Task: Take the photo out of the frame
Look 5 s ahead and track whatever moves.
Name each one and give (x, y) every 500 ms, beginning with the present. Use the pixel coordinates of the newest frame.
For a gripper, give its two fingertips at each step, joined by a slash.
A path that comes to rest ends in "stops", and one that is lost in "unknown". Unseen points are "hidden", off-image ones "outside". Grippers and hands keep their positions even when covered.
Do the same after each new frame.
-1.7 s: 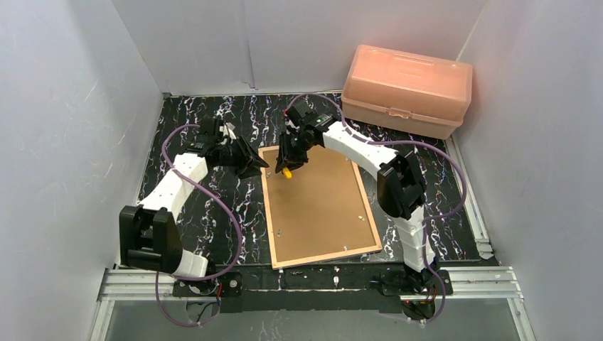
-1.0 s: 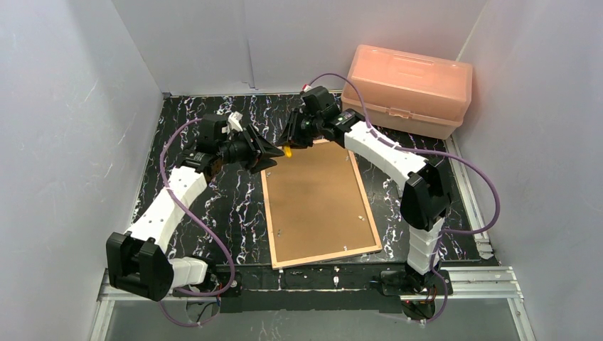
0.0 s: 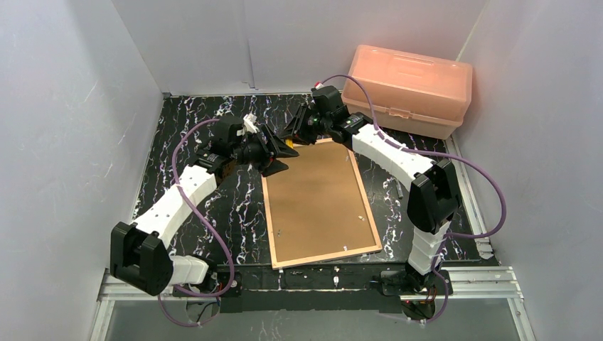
yellow-handled screwdriver: (290, 142) (289, 147) (288, 149) (287, 151) (285, 153) (280, 159) (286, 164) (291, 167) stops
robot's left gripper: (289, 166)/(298, 154) (293, 161)/(297, 155) (291, 167)/(297, 159) (290, 164)/(298, 154) (293, 164)/(295, 161) (280, 182)/(283, 181) (281, 186)/(284, 186) stops
robot's right gripper: (280, 136)/(284, 139) (277, 144)/(280, 147) (278, 145)/(282, 148) (277, 144)/(281, 147) (280, 149)/(283, 152) (287, 141)/(304, 150) (288, 150)/(297, 156) (287, 151)/(291, 154) (292, 152)/(295, 155) stops

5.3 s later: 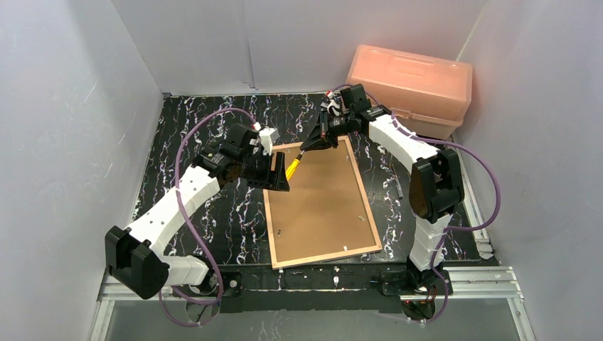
yellow-handled screwdriver: (296, 163) (296, 158) (293, 149) (288, 137) (284, 127) (277, 124) (275, 126) (274, 129) (273, 130) (273, 134) (266, 143)
robot's left gripper: (273, 186)/(289, 188) (263, 181)/(285, 170) (265, 168)/(277, 149) (270, 155)/(276, 133) (271, 152)/(275, 128) (275, 136)/(275, 115) (277, 131)/(275, 118) (276, 133)/(275, 125) (275, 131)/(275, 127) (275, 134)/(275, 130) (267, 144)/(269, 140)
robot's right gripper: (301, 149)/(301, 149) (303, 147)/(303, 147) (303, 127)/(303, 127) (302, 122)/(302, 122) (299, 108)/(299, 108) (292, 108)/(292, 108) (291, 110)/(291, 110) (289, 115)/(289, 115) (289, 116)/(289, 116) (288, 113)/(292, 125) (305, 114)/(317, 130)

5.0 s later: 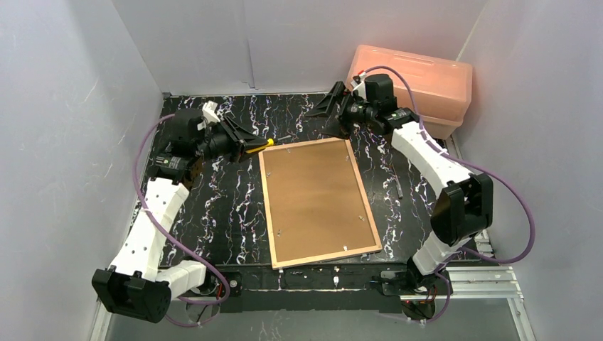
yellow-handled screwdriver: (266, 144) (257, 157) (248, 169) (245, 170) (249, 169) (254, 167) (257, 163) (259, 160) (261, 157) (262, 159) (263, 162)
robot's left gripper: (265, 145)/(267, 141) (238, 159)/(241, 155) (239, 170)/(242, 165) (244, 169)/(246, 165) (245, 168)/(248, 164) (253, 167)/(257, 164) (253, 160)/(257, 158) (255, 153)/(259, 151) (257, 155)/(262, 154) (260, 156)/(264, 155) (260, 162)/(264, 161)
robot's right gripper: (307, 114)/(321, 130) (343, 125)/(360, 140) (362, 147)/(385, 158) (360, 178)/(378, 182) (356, 181)/(371, 183) (356, 183)/(369, 184) (356, 184)/(366, 185) (360, 193)/(368, 193) stops

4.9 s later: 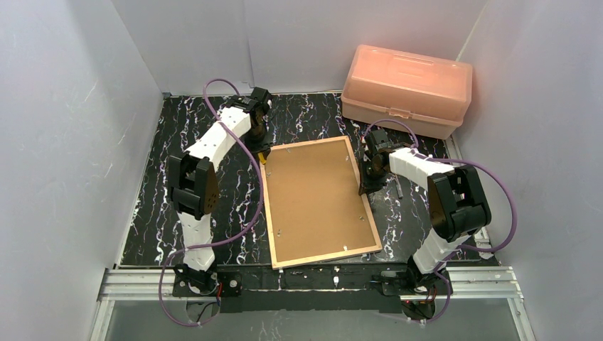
yellow-handled screwdriver: (263, 161) (264, 165) (265, 168) (267, 168) (268, 168) (266, 171) (270, 180) (274, 173) (277, 171) stops
robot's left gripper: (260, 160)/(264, 159) (261, 165)/(265, 164) (263, 169)/(267, 167) (263, 168)/(268, 167) (266, 168)/(271, 166) (264, 171)/(269, 169) (268, 180)/(272, 178) (272, 174)/(277, 173) (276, 170)/(280, 168) stops
robot's right gripper: (361, 193)/(365, 193) (361, 193)/(365, 193) (361, 193)/(365, 193) (361, 193)/(365, 193) (362, 193)/(365, 193) (358, 194)/(373, 194) (359, 195)/(373, 195) (354, 184)/(367, 183) (348, 184)/(361, 184) stops

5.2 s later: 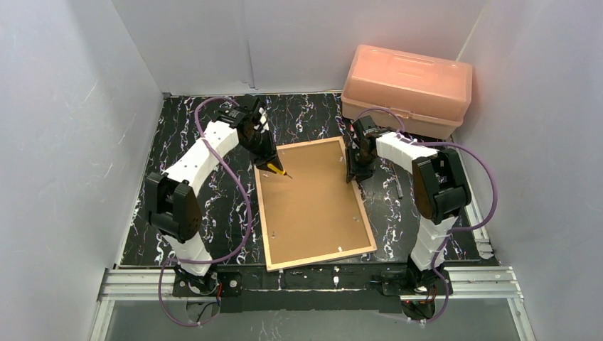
wooden picture frame: (309, 199) (294, 202) stops
yellow-handled screwdriver: (280, 171) (292, 159) (312, 155) (318, 154) (318, 154) (318, 156) (318, 156) (318, 156) (318, 156) (318, 155) (315, 151)
robot's left gripper: (278, 171)/(282, 169) (290, 160)/(295, 158) (313, 155)/(317, 153) stops
robot's right gripper: (347, 181)/(355, 181) (332, 185)/(343, 185) (336, 188)/(344, 187) stops

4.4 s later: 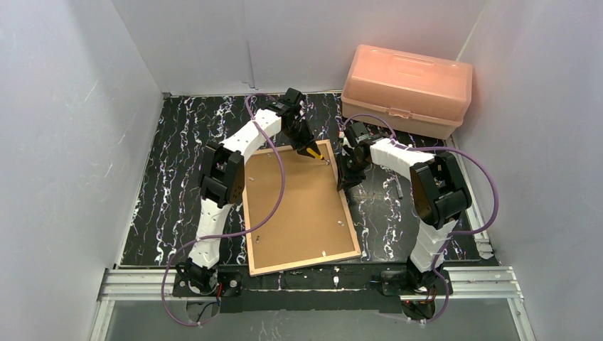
wooden picture frame: (295, 203) (295, 203) (294, 203) (294, 203) (292, 201) (292, 191) (293, 180) stops
yellow-handled screwdriver: (318, 155) (315, 151) (312, 148) (307, 145) (293, 145) (273, 150) (270, 157) (269, 166) (268, 169) stops
robot's left gripper: (315, 156)/(318, 154) (313, 155)/(317, 153) (310, 152)/(314, 150) (307, 145)/(311, 143) (292, 145)/(296, 143) (268, 151)/(273, 150) (268, 159)/(272, 157) (269, 165)/(273, 163) (266, 169)/(270, 167) stops
robot's right gripper: (338, 189)/(343, 188) (338, 189)/(343, 189) (338, 189)/(342, 188) (337, 188)/(344, 188) (338, 187)/(341, 186) (333, 163)/(336, 162) (319, 147)/(334, 142) (346, 161)/(372, 162) (365, 183)/(384, 192) (358, 198)/(371, 208) (355, 200)/(367, 208)

